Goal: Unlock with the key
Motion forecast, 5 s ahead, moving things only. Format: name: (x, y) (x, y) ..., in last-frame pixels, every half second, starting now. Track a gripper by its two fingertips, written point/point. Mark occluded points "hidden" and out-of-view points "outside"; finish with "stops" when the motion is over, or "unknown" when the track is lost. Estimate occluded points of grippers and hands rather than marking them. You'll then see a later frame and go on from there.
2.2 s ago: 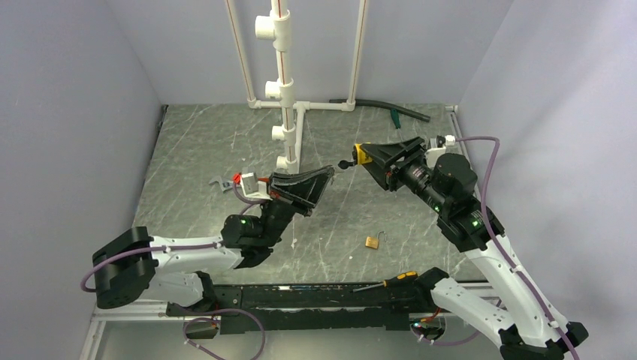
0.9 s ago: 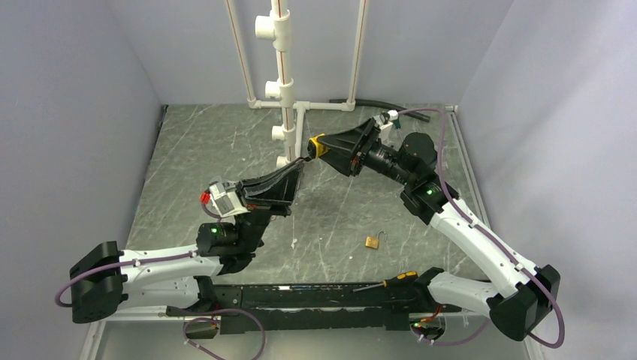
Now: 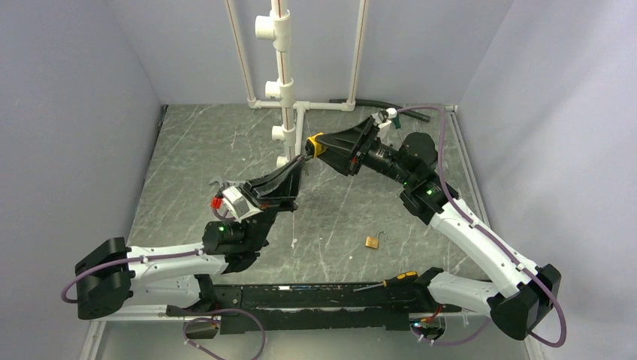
yellow padlock: (317, 145) (315, 146) (313, 146) (312, 146) (312, 145) (311, 143) (308, 139) (295, 134) (293, 131) (291, 127) (288, 126)
small silver keys on ring: (304, 162) (296, 159) (290, 156) (295, 157) (295, 157) (297, 155) (295, 152) (284, 150) (282, 146) (280, 143) (276, 142)
robot's left gripper: (302, 157)/(302, 157) (297, 156)/(297, 156) (287, 153)/(287, 153) (293, 154)/(293, 154) (292, 154)/(292, 154) (295, 155)/(295, 155) (292, 150)/(292, 150) (280, 148)/(280, 148) (276, 147)/(276, 147) (280, 140)/(280, 140) (275, 137)/(275, 137)
robot's right gripper: (316, 139)/(314, 150) (315, 139)/(314, 150) (312, 140)/(311, 151) (310, 139)/(310, 150) (310, 138)/(310, 149) (309, 140)/(308, 151) (306, 134)/(304, 145) (291, 128)/(290, 141) (284, 128)/(284, 139) (288, 122)/(287, 133) (287, 120)/(286, 131)

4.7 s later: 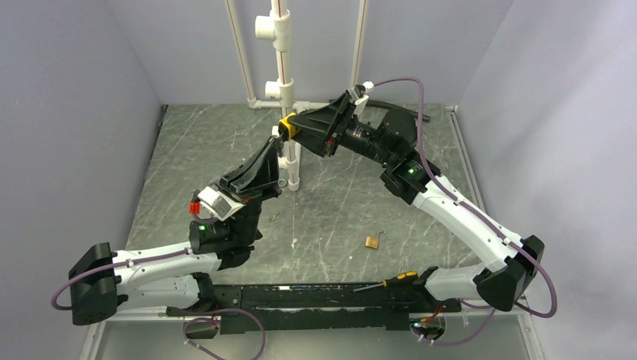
yellow padlock: (290, 125) (287, 127) (286, 128) (286, 130) (285, 129) (277, 119) (300, 139) (326, 210) (330, 232) stops
small silver keys on ring: (279, 142) (274, 141) (273, 141) (272, 142) (273, 140) (266, 131) (250, 143) (250, 176) (256, 200) (277, 205) (295, 210)
robot's left gripper: (277, 139)/(277, 139) (269, 138)/(269, 138) (268, 138)/(268, 138) (269, 139)/(269, 139) (271, 138)/(271, 138) (265, 129)/(265, 129) (251, 143)/(251, 143) (247, 170)/(247, 170) (253, 194)/(253, 194) (279, 198)/(279, 198) (294, 205)/(294, 205)
robot's right gripper: (287, 120)/(286, 132) (285, 122)/(284, 133) (284, 124)/(282, 135) (283, 126)/(282, 136) (282, 125)/(281, 136) (273, 115)/(272, 125) (295, 137)/(298, 147) (317, 209)/(328, 216) (322, 232)/(338, 237) (330, 200)/(360, 198) (320, 215)/(326, 200)

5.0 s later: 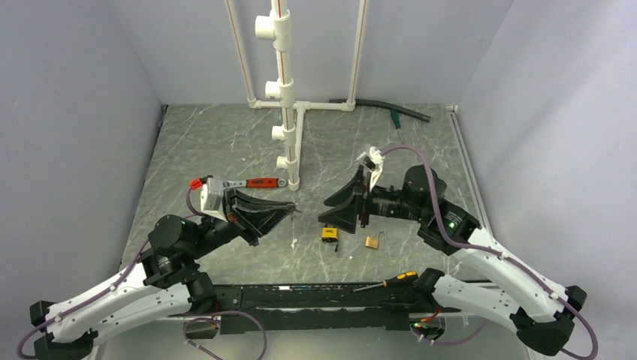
small silver keys on ring: (297, 211) (307, 212) (313, 212) (313, 214) (310, 212) (304, 196) (319, 203) (322, 217) stops
robot's left gripper: (295, 205)/(295, 205) (306, 206)/(306, 206) (311, 208)/(311, 208) (314, 208)/(314, 208) (307, 202)/(313, 218) (284, 195)/(296, 219) (309, 212)/(318, 233) (322, 214)/(330, 239) (321, 214)/(326, 227) (321, 216)/(324, 224) (321, 218)/(321, 218)
robot's right gripper: (319, 216)/(324, 202) (315, 222)/(316, 212) (315, 216)/(316, 210) (313, 214)/(313, 214) (314, 210)/(314, 209) (310, 198)/(311, 198) (331, 204)/(332, 204) (327, 221)/(327, 221) (323, 223)/(324, 223) stops

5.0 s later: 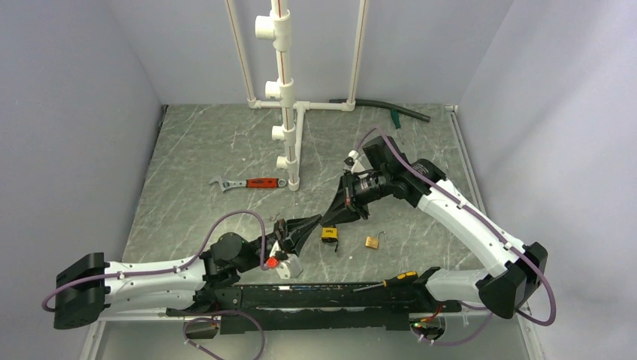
yellow padlock: (329, 233) (329, 233) (329, 233) (329, 233) (329, 233) (331, 233) (334, 234) (334, 181) (345, 171) stops
small silver keys on ring: (320, 221) (314, 219) (302, 223) (291, 233) (281, 243) (279, 246) (280, 247) (298, 247) (327, 218) (331, 195) (334, 191)
robot's left gripper: (321, 218)/(321, 218) (314, 220)/(314, 220) (303, 218)/(303, 218) (289, 234)/(289, 234) (281, 243)/(281, 243) (280, 246)/(280, 246) (281, 247)/(281, 247) (298, 246)/(298, 246) (329, 215)/(329, 215) (332, 190)/(332, 190) (335, 188)/(335, 188)
robot's right gripper: (321, 223)/(322, 223) (320, 193)/(340, 207) (336, 218)/(362, 219) (321, 236)/(348, 232) (320, 232)/(344, 229) (324, 233)/(340, 232) (328, 236)/(341, 235) (327, 176)/(341, 182) (340, 164)/(352, 172) (335, 165)/(345, 171) (336, 165)/(346, 170)

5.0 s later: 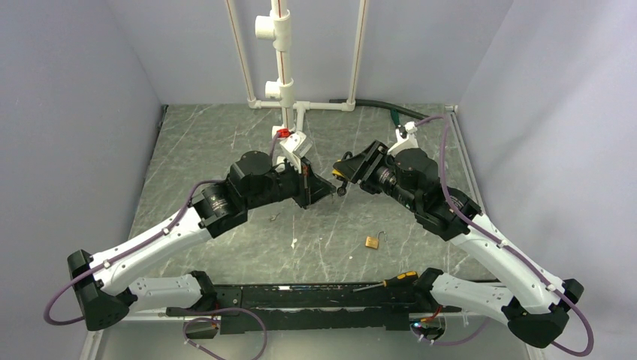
yellow padlock: (342, 169) (345, 163) (342, 160) (336, 164) (333, 167) (333, 167) (331, 166) (330, 166) (329, 167) (327, 167) (321, 169)
small silver keys on ring: (334, 191) (335, 195) (335, 198) (335, 198) (332, 195) (331, 195) (328, 194) (327, 193) (324, 193) (323, 192) (320, 188)
robot's left gripper: (335, 188)/(335, 188) (336, 194)/(336, 194) (337, 195)/(337, 195) (336, 194)/(336, 194) (332, 190)/(332, 190) (331, 190)/(331, 190) (329, 189)/(329, 189) (326, 188)/(326, 188) (326, 187)/(326, 187) (324, 186)/(324, 186) (318, 182)/(318, 182)
robot's right gripper: (336, 165)/(346, 170) (340, 155)/(350, 160) (334, 156)/(345, 160) (329, 161)/(340, 164) (326, 165)/(337, 167) (326, 165)/(337, 166) (324, 165)/(335, 166) (323, 165)/(335, 166) (322, 165)/(333, 166) (320, 165)/(332, 166) (313, 166)/(324, 168)

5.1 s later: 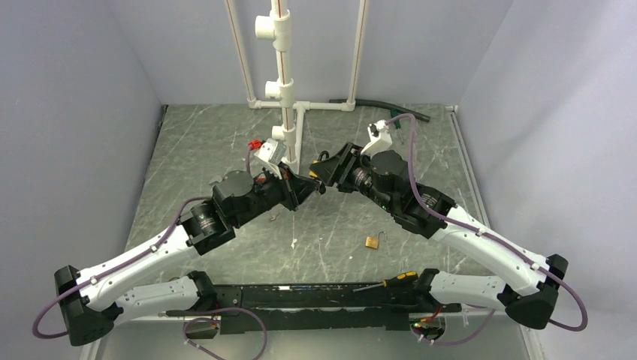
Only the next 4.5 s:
yellow padlock: (320, 169) (320, 171) (333, 179) (337, 179) (334, 178) stops
robot's left gripper: (318, 181)/(318, 181) (310, 178)/(316, 181) (306, 172)/(316, 177) (318, 184)/(318, 184) (322, 186)/(322, 186) (324, 187)/(324, 187) (326, 186)/(326, 186) (326, 180)/(326, 180) (325, 181)/(328, 184) (314, 185)/(323, 194)
robot's right gripper: (312, 166)/(324, 169) (313, 167)/(324, 172) (331, 171)/(341, 181) (332, 171)/(340, 182) (330, 170)/(338, 181) stops

